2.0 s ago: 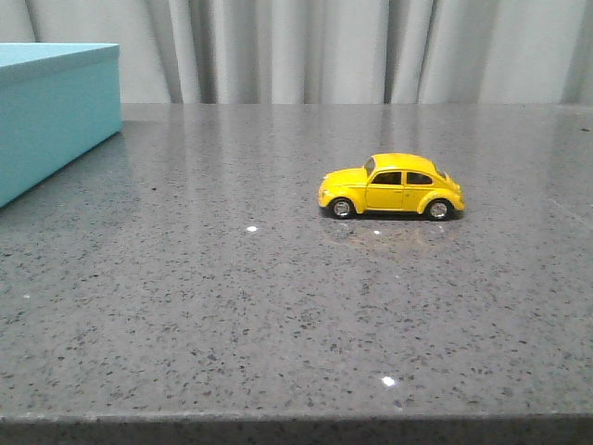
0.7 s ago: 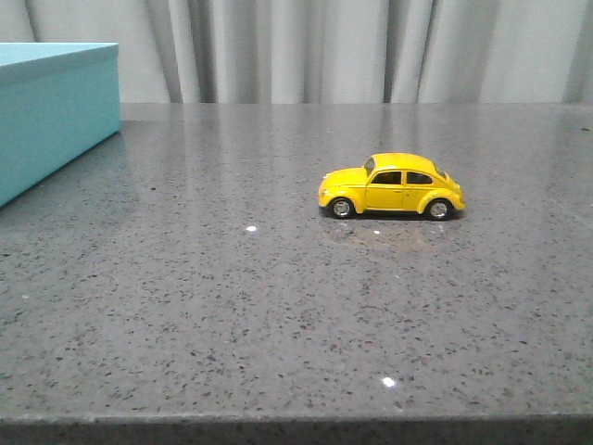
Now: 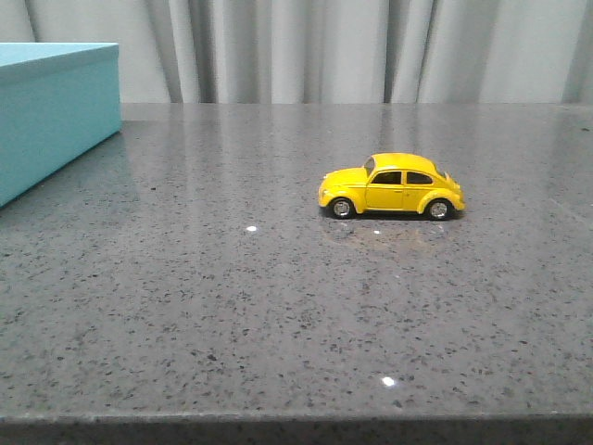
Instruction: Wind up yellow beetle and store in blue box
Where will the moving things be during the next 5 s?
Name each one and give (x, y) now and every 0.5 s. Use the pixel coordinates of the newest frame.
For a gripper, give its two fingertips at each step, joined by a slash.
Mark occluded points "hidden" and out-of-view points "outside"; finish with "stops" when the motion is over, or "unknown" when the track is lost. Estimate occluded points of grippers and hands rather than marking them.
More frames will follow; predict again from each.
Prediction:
yellow toy beetle car: (391, 186) (391, 186) (391, 186) (391, 186) (391, 186) (390, 186) (385, 186) (384, 186) (419, 185) (463, 182) (506, 180)
robot's right gripper: outside outside outside outside (408, 79)/(479, 99) (342, 103)/(409, 121) (336, 154)/(403, 167) (335, 161)/(402, 173) (356, 162)/(423, 172) (419, 165)/(488, 175) (472, 148)/(543, 157)

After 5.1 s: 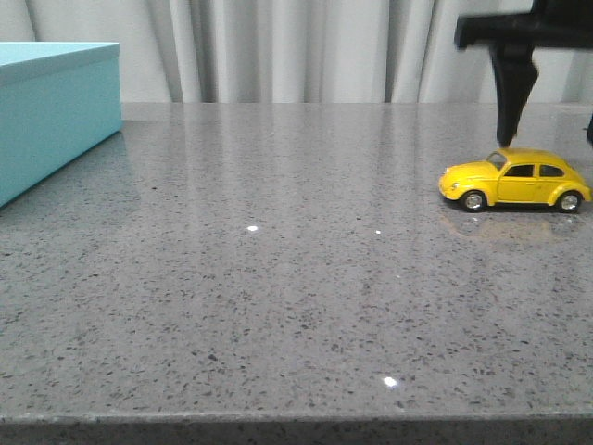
yellow toy beetle car: (515, 180) (308, 177) (101, 174) (101, 174) (101, 174) (101, 174) (101, 174) (106, 131) (120, 22) hidden hidden
robot's left gripper: outside outside outside outside outside (91, 75)/(89, 105) (112, 118)/(110, 148) (112, 124)/(110, 145) outside/(128, 15) outside outside
robot's right gripper: (479, 127)/(552, 136) outside outside outside outside outside outside outside outside outside outside

